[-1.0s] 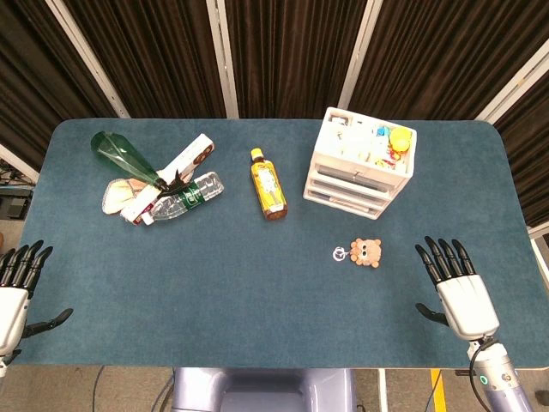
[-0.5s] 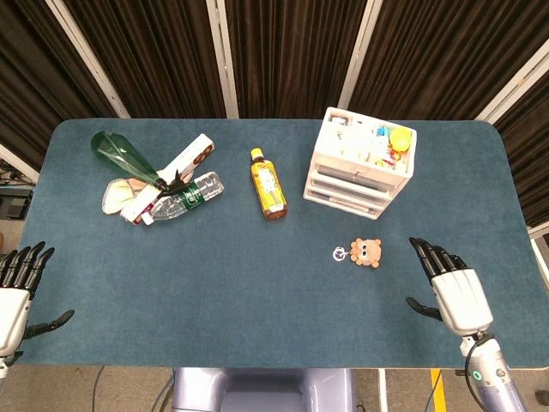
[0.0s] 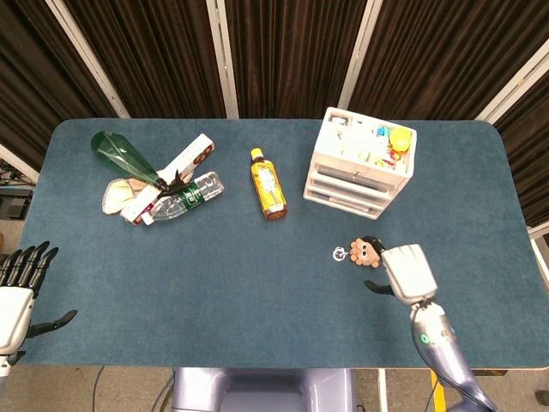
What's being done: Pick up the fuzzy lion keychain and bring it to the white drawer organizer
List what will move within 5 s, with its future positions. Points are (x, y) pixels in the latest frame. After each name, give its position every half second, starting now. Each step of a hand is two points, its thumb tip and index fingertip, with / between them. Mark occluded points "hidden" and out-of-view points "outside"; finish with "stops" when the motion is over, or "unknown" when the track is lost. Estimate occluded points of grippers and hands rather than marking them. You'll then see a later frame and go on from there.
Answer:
fuzzy lion keychain: (363, 252) (363, 252) (363, 252) (363, 252) (363, 252) (363, 252) (363, 252) (363, 252) (358, 252) (347, 241) (336, 213)
right robot hand: (365, 282)/(362, 239) (337, 265)/(339, 239) (337, 251)/(342, 236) (338, 251)/(341, 242) (339, 251)/(342, 244) (339, 253)/(342, 246) (339, 254)/(342, 248) (338, 254)/(341, 249) (336, 244)/(339, 240) (335, 223)/(340, 220) (340, 197)/(345, 194)

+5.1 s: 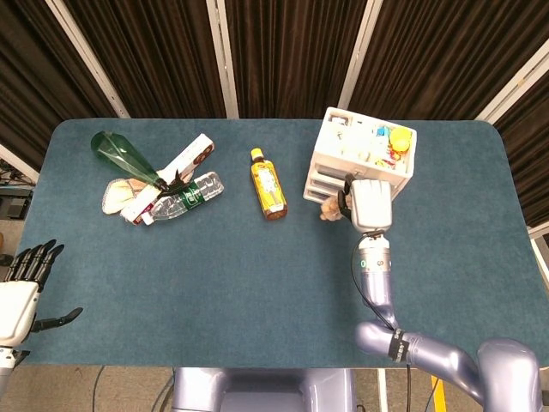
fuzzy lion keychain: (334, 207) (333, 204) (345, 200) (349, 197) (348, 198) (347, 198) (348, 197) (346, 199) stops
right robot hand: (341, 192)/(346, 189) (338, 188)/(343, 185) (351, 178)/(355, 175) (359, 178)/(363, 174) (357, 179)/(362, 175) (355, 178)/(360, 175) (357, 178)/(361, 175) (351, 179)/(356, 176) (347, 181)/(352, 173) (346, 186)/(349, 161) (347, 186)/(350, 155)

